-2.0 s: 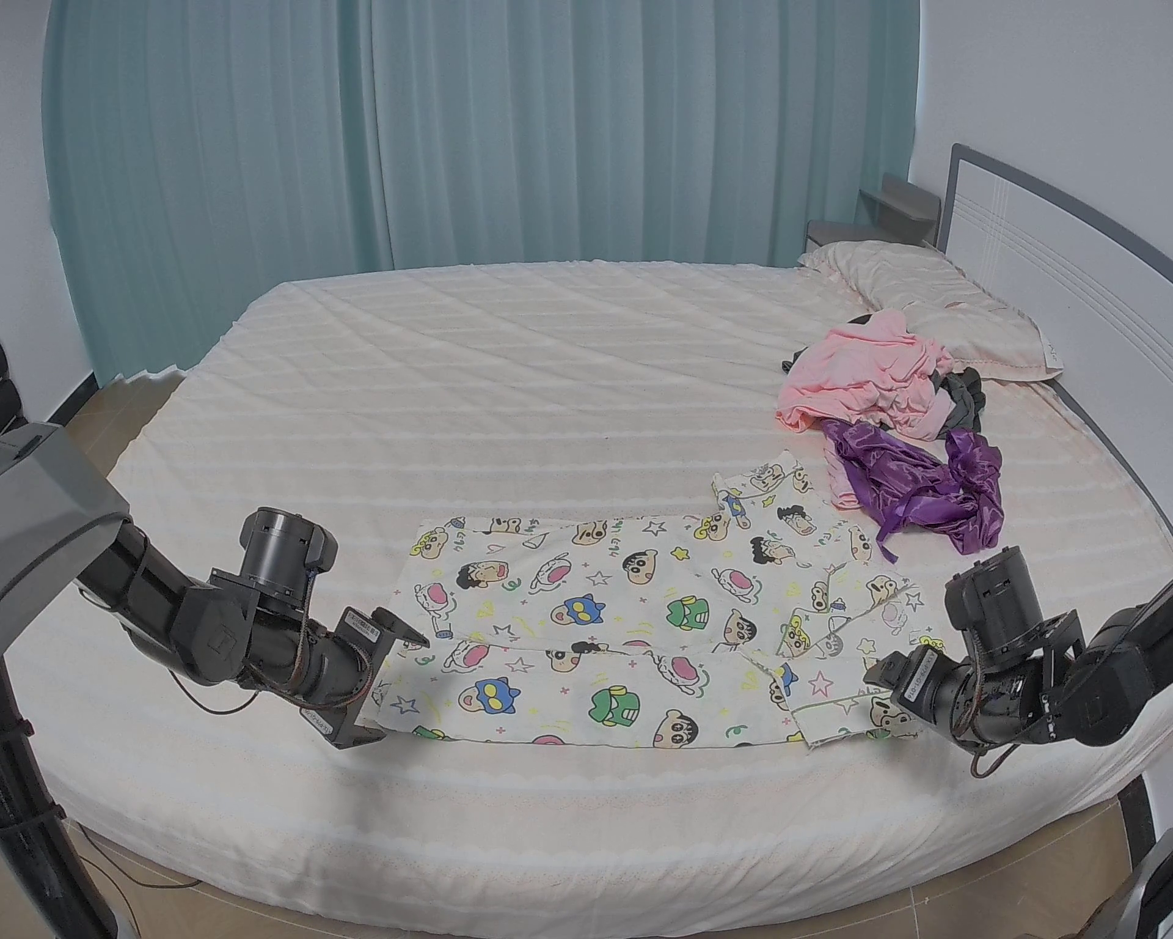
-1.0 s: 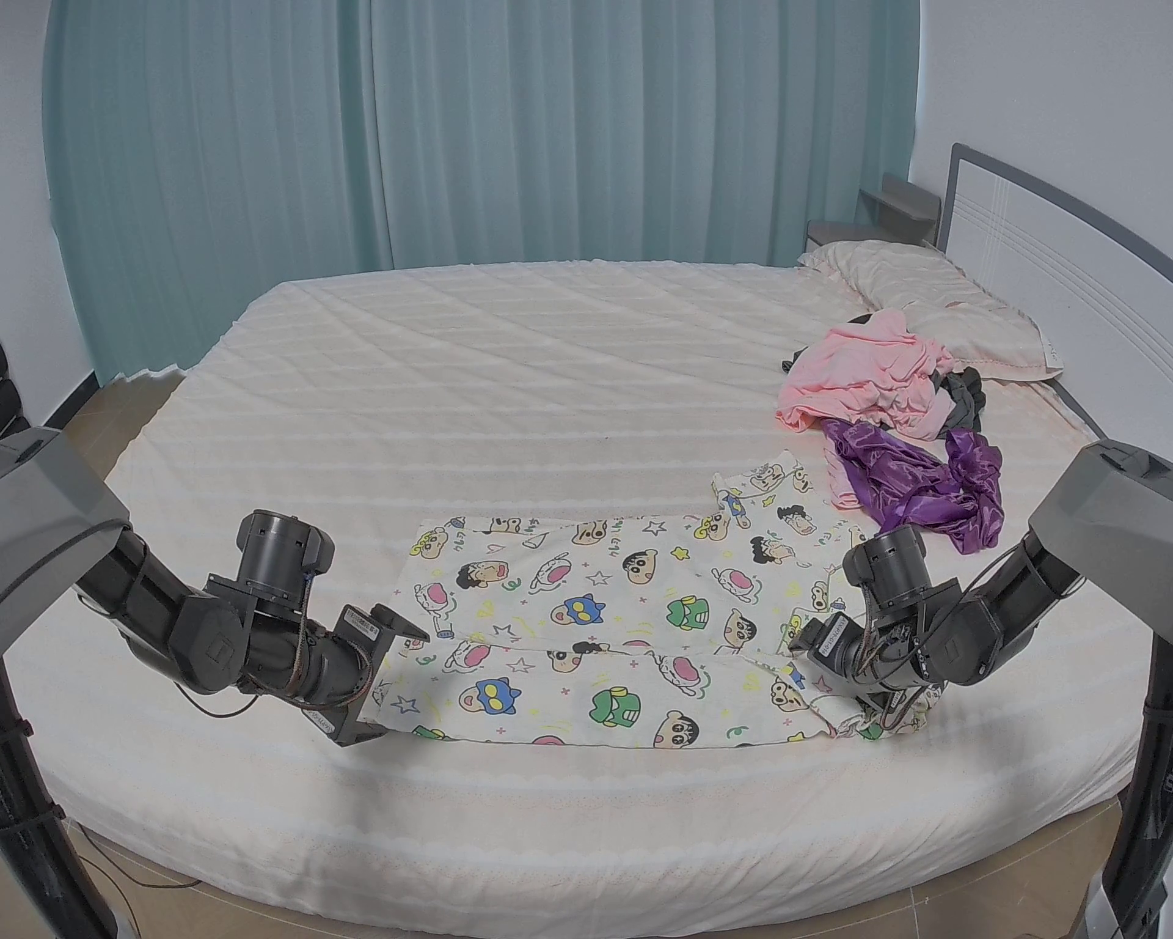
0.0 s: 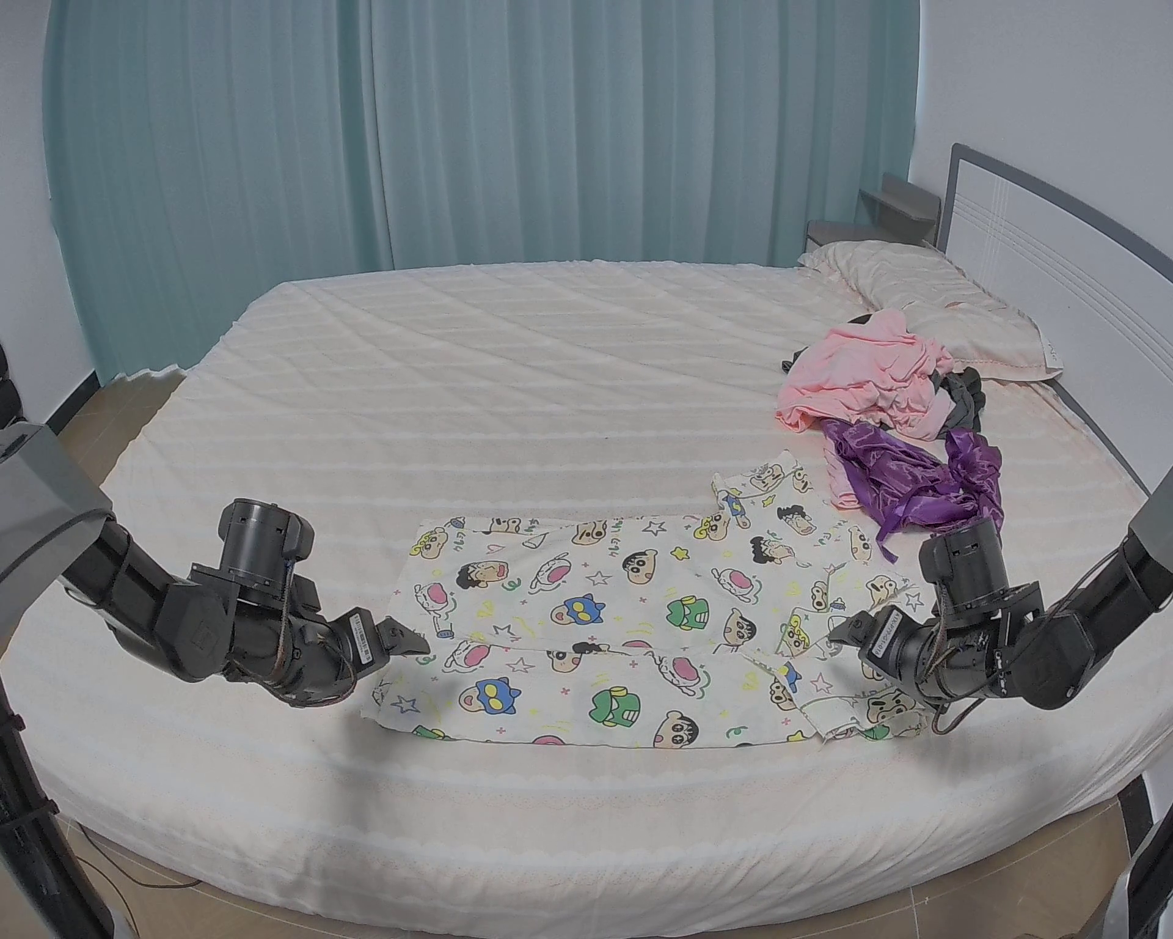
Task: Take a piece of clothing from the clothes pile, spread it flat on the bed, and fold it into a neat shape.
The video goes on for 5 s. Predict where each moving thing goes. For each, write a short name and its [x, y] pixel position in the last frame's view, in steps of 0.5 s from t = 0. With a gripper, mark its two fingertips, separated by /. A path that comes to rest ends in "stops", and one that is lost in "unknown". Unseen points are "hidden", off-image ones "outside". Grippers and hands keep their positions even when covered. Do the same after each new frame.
robot's left gripper: [353, 688]/[425, 650] [365, 699]/[439, 671] [379, 716]/[382, 715] [370, 740]/[374, 739] [339, 692]/[415, 664] [390, 641]/[461, 621] [397, 660]/[465, 645] [424, 662]/[432, 660] [410, 652]/[413, 651] [409, 650]/[412, 649] [398, 658]/[402, 657]
robot's right gripper: [836, 635]/[901, 684] [831, 643]/[897, 689] [831, 647]/[898, 692] [832, 654]/[899, 698] [845, 646]/[912, 690] [855, 654]/[922, 693] [862, 664]/[929, 700] [878, 655]/[940, 692] [875, 644]/[933, 666] [840, 655]/[890, 671] [871, 661]/[873, 662]

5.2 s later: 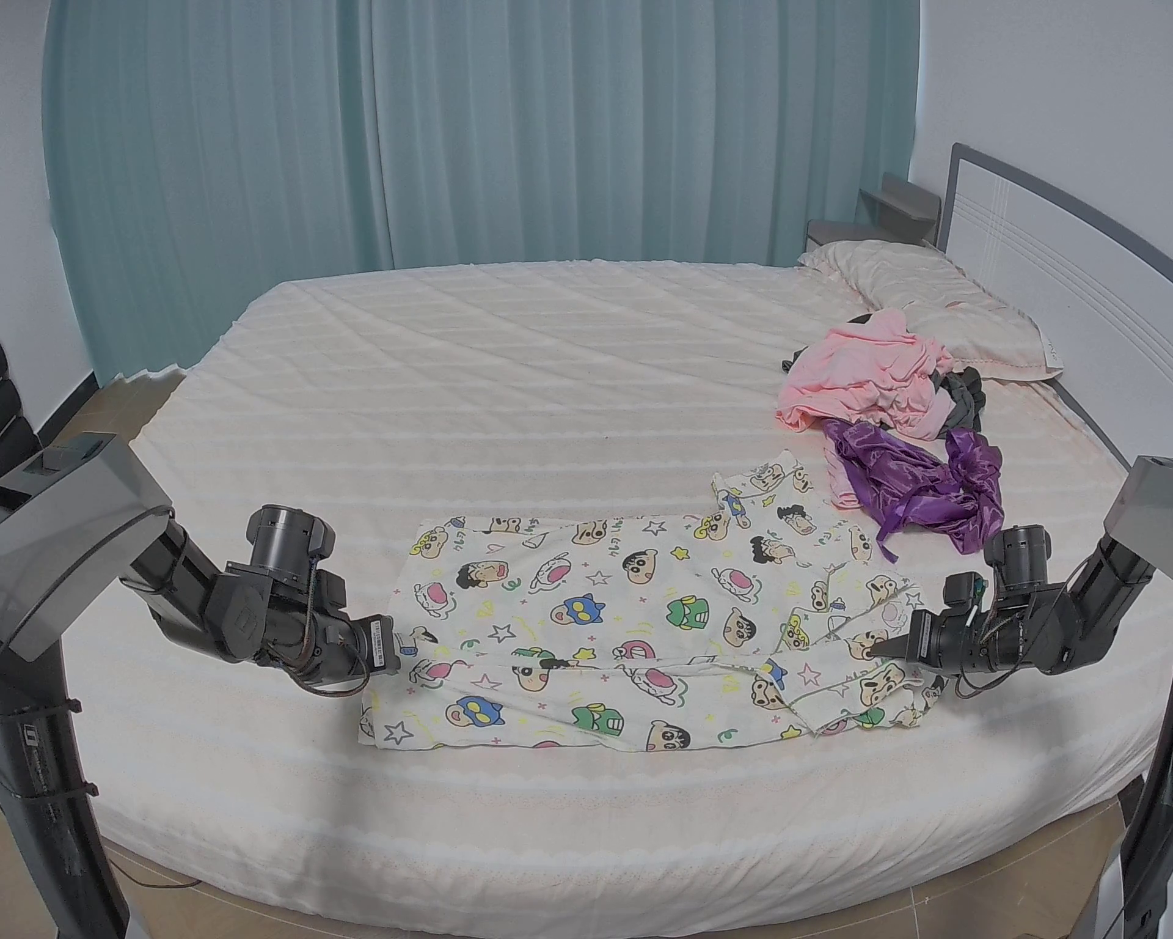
white cartoon-print nightshirt: [662, 627] [662, 629] [662, 626] [662, 623] [662, 621] [662, 620] [662, 620] [662, 620] [662, 620] [662, 630] [662, 673]
robot's left gripper: [392, 664]/[395, 663] [382, 673]/[385, 672] [376, 668]/[379, 668] [409, 640]/[412, 639] [421, 638]/[424, 637] [412, 644]/[426, 638] [374, 664]/[440, 626] [346, 651]/[412, 606] [346, 670]/[414, 621] [357, 671]/[419, 609] [365, 687]/[428, 627]
robot's right gripper: [874, 649]/[876, 650] [889, 641]/[891, 642] [899, 631]/[902, 632] [878, 607]/[881, 607] [860, 613]/[863, 613] [856, 616]/[885, 627] [867, 580]/[919, 610] [814, 595]/[868, 646] [808, 615]/[860, 667] [848, 584]/[899, 640] [857, 583]/[908, 640]

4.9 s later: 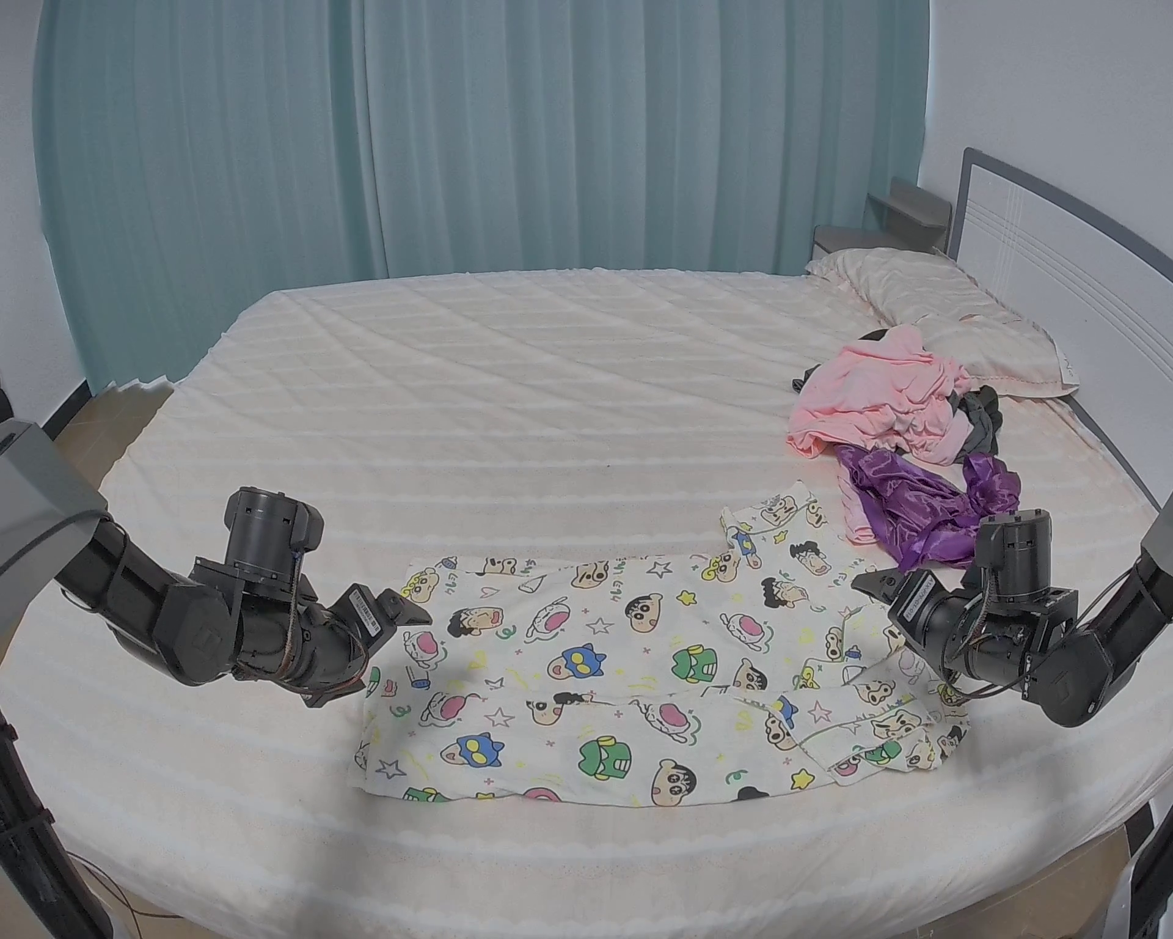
white cartoon-print nightshirt: [663, 671] [654, 680] [645, 690] [616, 694] stops
robot's left gripper: [363, 683]/[426, 623] [377, 699]/[441, 640] [381, 701]/[446, 641] [354, 644]/[420, 587] [327, 583]/[395, 553] [347, 594]/[413, 570] [371, 594]/[400, 582] [377, 571]/[379, 570] [366, 559]/[369, 557] [368, 567]/[370, 565] [365, 572]/[368, 570]
robot's right gripper: [857, 584]/[908, 640] [858, 582]/[909, 639] [857, 583]/[908, 639] [857, 586]/[908, 642] [854, 596]/[907, 651] [850, 606]/[904, 659] [849, 607]/[902, 660] [844, 579]/[898, 629] [818, 536]/[875, 577] [784, 529]/[844, 553] [750, 540]/[811, 556]

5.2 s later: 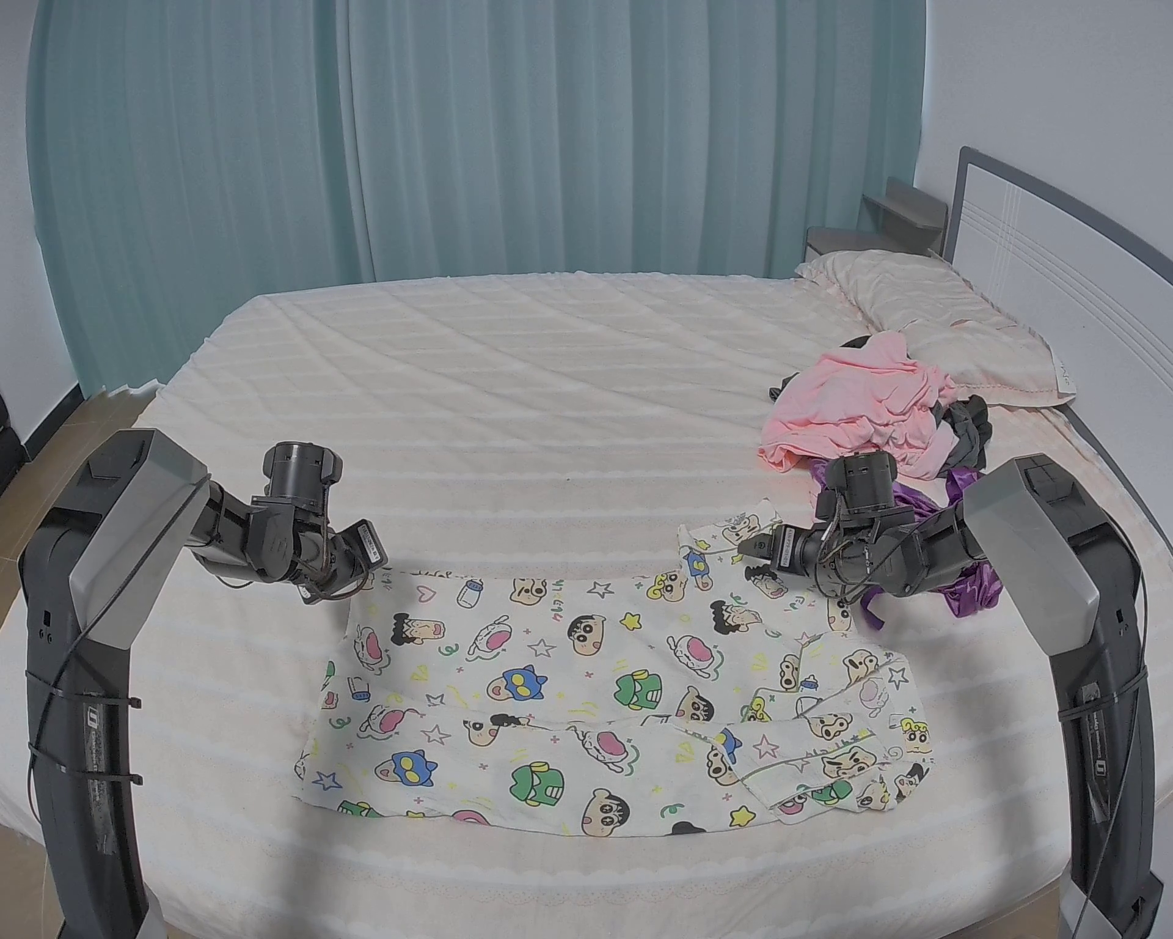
white cartoon-print nightshirt: [612, 693] [612, 691] [612, 690] [612, 689] [612, 688] [612, 694] [612, 708] [610, 722] stops
robot's left gripper: [365, 571]/[367, 569] [363, 577]/[366, 576] [359, 556]/[362, 554] [357, 541]/[360, 539] [354, 550]/[357, 548] [341, 560]/[344, 558] [324, 599]/[327, 597] [333, 664]/[336, 663] [335, 696]/[358, 689] [312, 712]/[369, 662] [299, 700]/[339, 636]
robot's right gripper: [744, 548]/[805, 562] [766, 561]/[769, 562] [780, 526]/[783, 528] [786, 513]/[788, 514] [793, 522]/[796, 523] [807, 538]/[809, 539] [822, 573]/[825, 574] [828, 642]/[831, 642] [814, 685]/[860, 693] [815, 660]/[866, 698] [811, 650]/[843, 682]

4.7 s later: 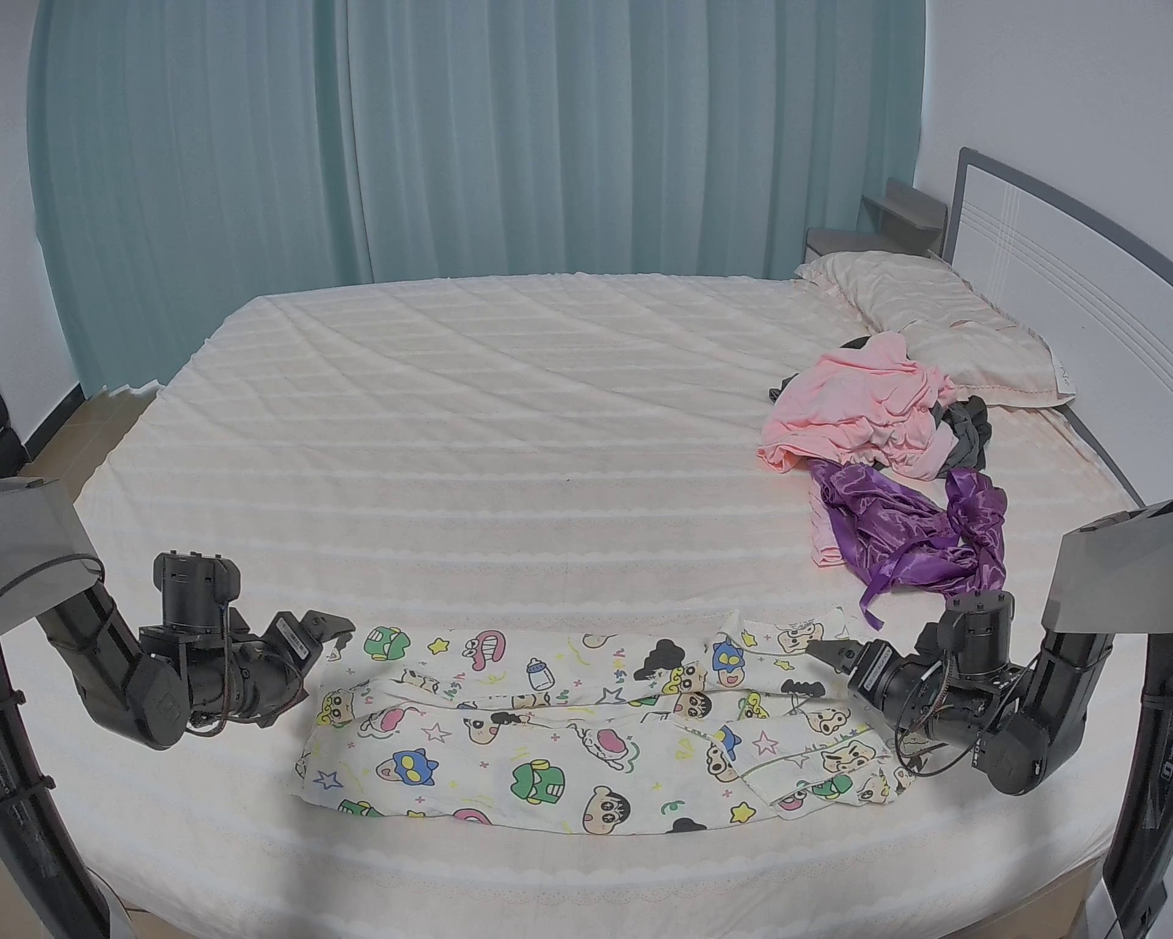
robot's left gripper: [306, 692]/[350, 630] [299, 706]/[339, 642] [300, 720]/[341, 657] stops
robot's right gripper: [812, 648]/[858, 691] [836, 662]/[840, 666] [860, 669]/[863, 673] [856, 627]/[902, 671] [819, 590]/[876, 623] [823, 613]/[844, 622] [843, 583]/[845, 584] [829, 590]/[865, 606] [794, 557]/[858, 583] [710, 597]/[783, 610] [707, 622]/[765, 630]

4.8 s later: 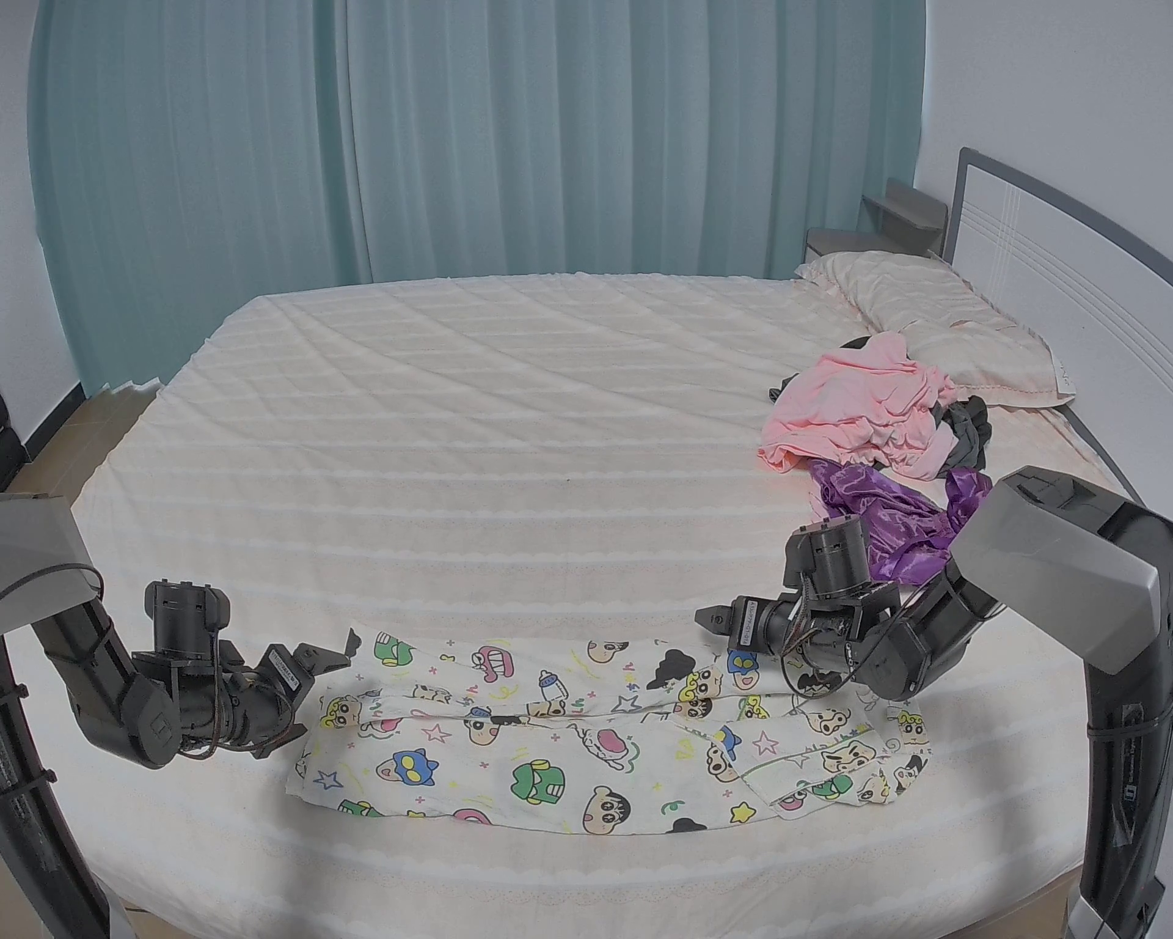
robot's left gripper: [304, 726]/[345, 664] [304, 726]/[345, 664] [304, 727]/[346, 665] [305, 728]/[347, 667] [305, 721]/[345, 659] [297, 697]/[337, 635] [310, 697]/[375, 655] [327, 682]/[399, 664] [333, 691]/[403, 678] [363, 696]/[371, 693] [345, 693]/[348, 693]
robot's right gripper: [703, 614]/[776, 624] [736, 621]/[740, 622] [724, 617]/[729, 618] [715, 606]/[790, 622] [783, 638]/[846, 675] [822, 628]/[883, 669] [844, 636]/[902, 678] [848, 653]/[907, 692] [846, 653]/[905, 692] [845, 651]/[905, 689] [808, 621]/[879, 648]

